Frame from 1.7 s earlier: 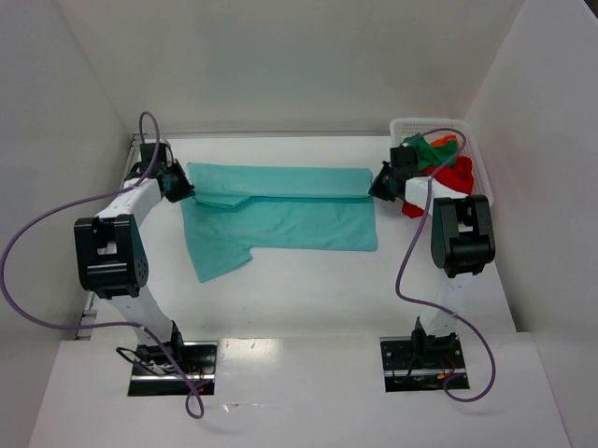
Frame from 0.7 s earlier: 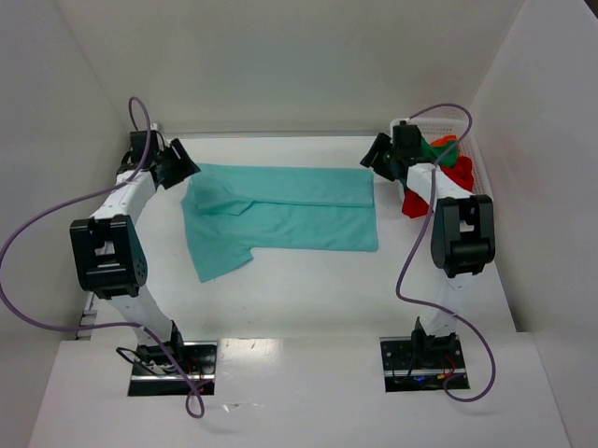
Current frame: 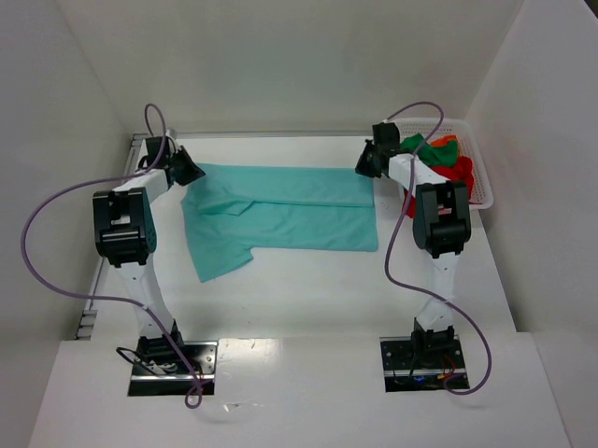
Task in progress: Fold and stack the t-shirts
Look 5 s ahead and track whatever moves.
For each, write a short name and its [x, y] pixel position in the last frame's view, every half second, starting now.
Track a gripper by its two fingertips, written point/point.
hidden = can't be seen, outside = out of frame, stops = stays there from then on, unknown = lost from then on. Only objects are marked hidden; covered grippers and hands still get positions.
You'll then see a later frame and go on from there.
robot's left gripper: [203, 173]/[203, 173] [197, 177]/[197, 177] [194, 174]/[194, 174] [192, 168]/[192, 168] [177, 152]/[188, 146] [176, 178]/[199, 166] [181, 228]/[204, 209] [178, 237]/[199, 215] [178, 244]/[197, 221] [184, 260]/[201, 238] [190, 264]/[203, 248]
robot's right gripper: [356, 171]/[356, 171] [352, 181]/[352, 181] [347, 170]/[347, 170] [343, 162]/[343, 162] [349, 147]/[353, 149] [351, 176]/[374, 183] [364, 214]/[381, 223] [363, 232]/[378, 241] [366, 233]/[376, 238] [369, 234]/[372, 235] [369, 234]/[372, 235]

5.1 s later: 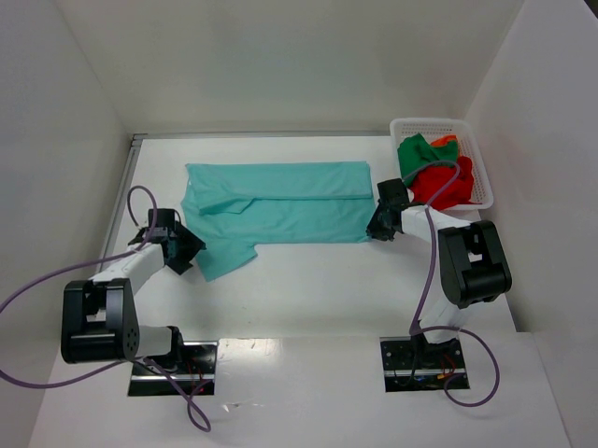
teal t-shirt: [272, 210] [272, 210] [272, 210] [274, 203] [278, 190] stops
robot's left gripper: [191, 264]/[204, 248] [196, 258]/[201, 251] [199, 257]/[199, 257] [197, 220]/[197, 220] [188, 208]/[188, 208] [189, 193]/[189, 193] [193, 187]/[193, 187] stops
robot's right gripper: [369, 234]/[372, 235] [369, 234]/[372, 235] [370, 234]/[370, 234] [370, 217]/[370, 217] [377, 186]/[377, 186] [372, 183]/[372, 183] [367, 175]/[367, 175] [367, 180]/[367, 180] [372, 186]/[372, 186] [376, 188]/[376, 188] [376, 181]/[376, 181]

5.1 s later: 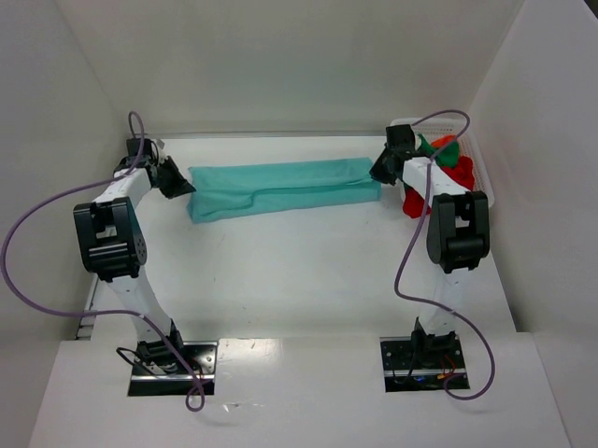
robot's right gripper: [375, 177]/[375, 177] [370, 178]/[370, 178] [375, 178]/[375, 178] [375, 192]/[375, 192] [371, 180]/[371, 180] [365, 171]/[374, 176] [361, 169]/[369, 174] [356, 179]/[365, 184] [360, 189]/[369, 194] [363, 184]/[363, 184] [353, 157]/[368, 166]

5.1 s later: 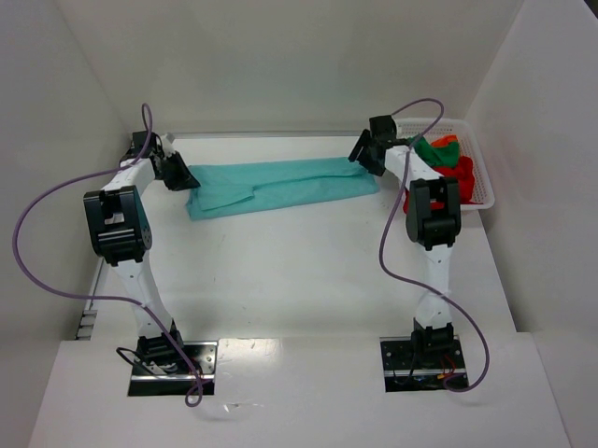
robot's left gripper: [197, 185]/[198, 185] [197, 186]/[199, 185] [197, 186]/[199, 185] [197, 184]/[199, 183] [196, 182]/[204, 176] [197, 196]/[211, 187] [200, 207]/[214, 199] [203, 210]/[212, 205] [208, 200]/[208, 200] [206, 180]/[206, 180] [209, 172]/[209, 172]
robot's right gripper: [352, 160]/[369, 170] [353, 174]/[367, 182] [356, 170]/[359, 172] [351, 159]/[360, 164] [350, 165]/[359, 170] [349, 167]/[360, 173] stops

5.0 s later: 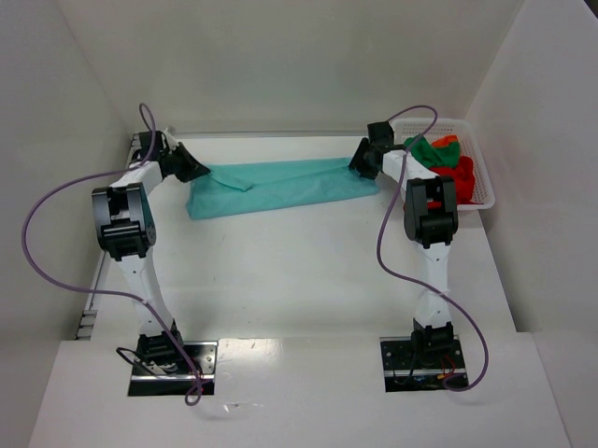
teal t-shirt: [281, 186] [281, 186] [281, 186] [281, 186] [281, 186] [281, 186] [281, 186] [281, 186] [277, 188] [272, 191] [266, 195]
robot's left gripper: [209, 171]/[209, 171] [204, 173]/[213, 163] [200, 164]/[215, 153] [230, 191]/[246, 181] [228, 187]/[244, 176] [230, 172]/[244, 160] [225, 164]/[238, 152] [222, 169]/[237, 156] [219, 192]/[236, 177] [214, 198]/[232, 181] [204, 196]/[222, 178]
robot's right gripper: [350, 169]/[360, 175] [350, 169]/[360, 175] [351, 171]/[361, 177] [351, 172]/[361, 178] [350, 172]/[362, 178] [350, 171]/[362, 178] [347, 155]/[370, 166] [345, 140]/[370, 142] [312, 177]/[332, 160] [319, 189]/[336, 170] [300, 202]/[313, 180]

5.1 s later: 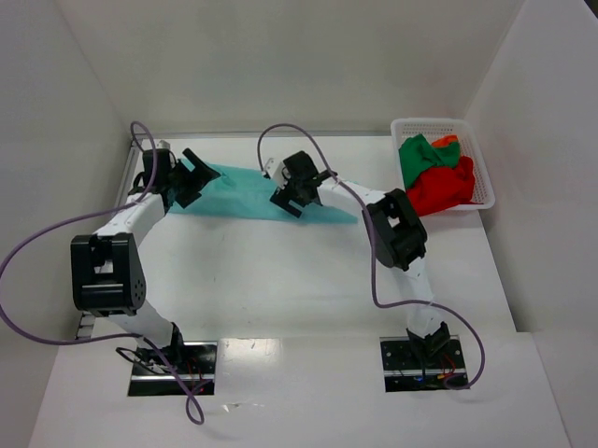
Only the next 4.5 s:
teal t-shirt: [265, 195] [263, 210] [261, 226] [259, 235] [258, 235] [260, 225] [292, 239] [306, 241] stops
robot's left gripper: [201, 193]/[219, 175] [187, 201]/[204, 180] [190, 212]/[207, 191] [205, 201]/[224, 183] [202, 202]/[220, 184] [212, 184]/[233, 170] [265, 181]/[288, 175] [299, 175]/[321, 171] [279, 174]/[304, 172] [230, 101]/[266, 98]
robot's right gripper: [293, 210]/[305, 187] [273, 266]/[284, 242] [275, 284]/[289, 261] [284, 266]/[301, 243] [286, 271]/[303, 248] [284, 275]/[300, 253] [284, 269]/[303, 248] [292, 255]/[314, 238] [292, 258]/[315, 242] [295, 258]/[319, 243]

